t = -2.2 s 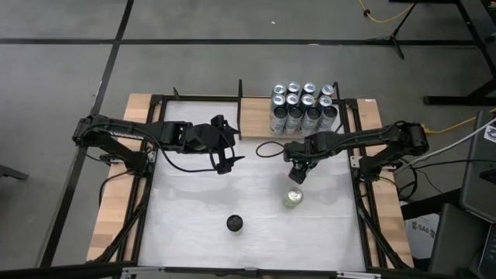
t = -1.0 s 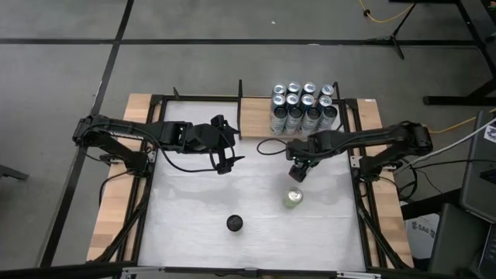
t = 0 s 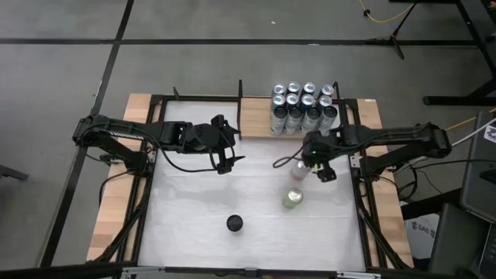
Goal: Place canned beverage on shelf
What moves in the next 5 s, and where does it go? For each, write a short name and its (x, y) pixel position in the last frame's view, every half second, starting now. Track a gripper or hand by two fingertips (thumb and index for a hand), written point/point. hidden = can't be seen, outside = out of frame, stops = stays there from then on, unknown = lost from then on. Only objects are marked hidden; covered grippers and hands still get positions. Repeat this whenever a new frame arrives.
pink and silver can: (299, 170) (299, 170) (299, 170) (299, 170) (299, 170) (297, 169) (289, 169) (275, 167) (265, 165) stops
robot's right gripper: (312, 172)/(306, 152) (309, 173)/(301, 154) (306, 175)/(298, 156) (306, 176)/(298, 157) (304, 177)/(296, 159) (302, 176)/(296, 160) (291, 174)/(288, 159) (273, 173)/(271, 158) (265, 170)/(263, 156) stops

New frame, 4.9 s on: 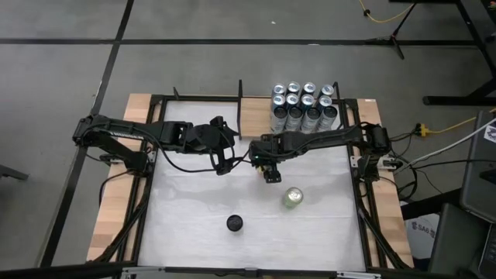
pink and silver can: (265, 165) (265, 165) (265, 165) (266, 165) (267, 166) (267, 166) (267, 166) (267, 166) (267, 164) (270, 144) (269, 125)
robot's left gripper: (239, 135)/(243, 157) (239, 135)/(243, 157) (250, 132)/(255, 154) (267, 136)/(274, 156) (269, 147)/(276, 165) (265, 151)/(271, 169) (266, 153)/(272, 169) (267, 155)/(271, 167) (268, 158)/(271, 171) (276, 136)/(278, 151) (270, 118)/(271, 132)
robot's right gripper: (265, 172)/(263, 152) (267, 169)/(265, 150) (291, 162)/(289, 142) (306, 164)/(307, 144) (310, 168)/(310, 149) stops

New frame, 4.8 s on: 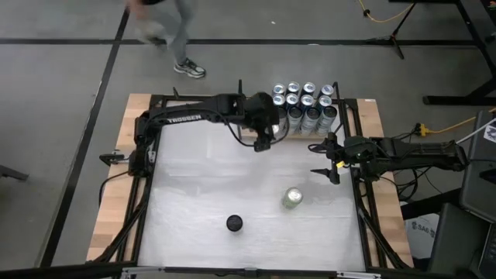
pink and silver can: (272, 132) (266, 115) (260, 101) stops
human hand: outside outside (232, 270)/(230, 261) (232, 253)/(229, 246) (233, 252)/(229, 246) (233, 251)/(229, 244) (232, 250)/(226, 245) (231, 250)/(223, 246) (230, 250)/(222, 247) (229, 252)/(223, 250) (229, 256)/(223, 253)
robot's left gripper: (273, 123)/(275, 137) (264, 107)/(265, 121) (261, 90)/(263, 103) (260, 89)/(262, 101) (260, 92)/(263, 104) (260, 92)/(263, 105) (260, 90)/(263, 104) (260, 90)/(263, 103) (260, 90)/(263, 104) (259, 92)/(263, 107) (258, 86)/(263, 103)

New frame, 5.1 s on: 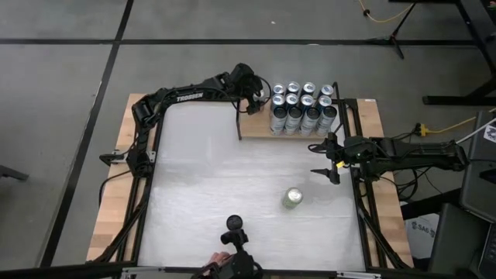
robot's left gripper: (258, 85)/(263, 102) (260, 84)/(266, 101) (260, 90)/(266, 109) (236, 115)/(243, 136) (218, 143)/(226, 163) (219, 147)/(226, 167) stops
robot's right gripper: (310, 170)/(310, 151) (310, 170)/(310, 151) (308, 171)/(307, 153) (309, 170)/(304, 155) (301, 180)/(294, 163) (294, 205)/(295, 184) (294, 204)/(305, 189) (289, 201)/(303, 187) (287, 198)/(303, 186) stops

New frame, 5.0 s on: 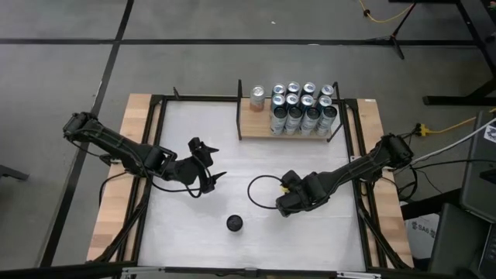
robot's left gripper: (220, 151)/(226, 171) (220, 151)/(227, 171) (220, 151)/(227, 171) (220, 151)/(227, 171) (220, 151)/(227, 171) (222, 149)/(229, 169) (221, 142)/(230, 162) (221, 141)/(230, 160) (222, 141)/(232, 160) (234, 146)/(244, 165) (258, 150)/(266, 172)
robot's right gripper: (285, 200)/(300, 188) (285, 201)/(299, 189) (286, 201)/(297, 190) (283, 200)/(289, 186) (277, 189)/(275, 174) (278, 181)/(270, 168) (279, 181)/(268, 170) (278, 181)/(266, 168) (279, 182)/(265, 167) (285, 178)/(271, 161) (309, 174)/(300, 153)

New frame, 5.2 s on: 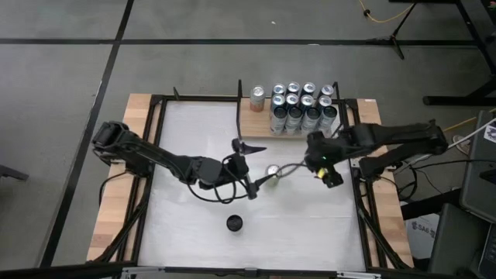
robot's left gripper: (266, 148)/(275, 172) (285, 152)/(292, 177) (277, 152)/(286, 173) (275, 155)/(286, 173) (272, 157)/(285, 172) (271, 160)/(284, 175) (273, 161)/(285, 176) (272, 161)/(286, 175) (268, 161)/(283, 174) (269, 164)/(281, 174) (271, 165)/(280, 174)
robot's right gripper: (314, 176)/(306, 155) (313, 190)/(307, 169) (313, 192)/(308, 171) stops

